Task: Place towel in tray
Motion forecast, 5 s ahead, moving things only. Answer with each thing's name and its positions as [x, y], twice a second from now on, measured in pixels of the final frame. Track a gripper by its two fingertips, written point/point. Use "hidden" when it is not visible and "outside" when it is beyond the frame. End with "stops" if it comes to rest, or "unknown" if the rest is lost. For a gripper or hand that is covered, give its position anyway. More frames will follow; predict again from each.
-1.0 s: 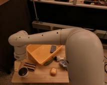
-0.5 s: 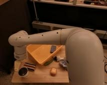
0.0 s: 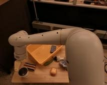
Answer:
robot's right gripper: [16, 71]/[24, 59] [16, 71]/[24, 59] [16, 71]/[24, 59] [21, 68]/[31, 56] [32, 68]/[44, 56] [35, 69]/[48, 56] [40, 66]/[53, 55] [59, 61]/[71, 55] [75, 60]/[86, 57] [75, 60]/[86, 57] [72, 56]/[83, 54]

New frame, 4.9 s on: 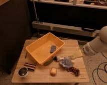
gray-blue towel: [66, 63] [66, 63] [66, 63] [66, 64] [64, 64] [62, 63] [63, 54] [58, 43] [50, 40] [44, 47] [39, 55]
robot's right gripper: [72, 57]/[83, 55] [70, 50]/[80, 50] [66, 55]/[76, 56] [61, 60]/[72, 60] [62, 63]/[67, 63] [64, 60]/[65, 60] [70, 49]/[71, 49] [67, 37]/[67, 37] [53, 34]/[54, 34] [46, 42]/[49, 42] [35, 51]/[43, 51]

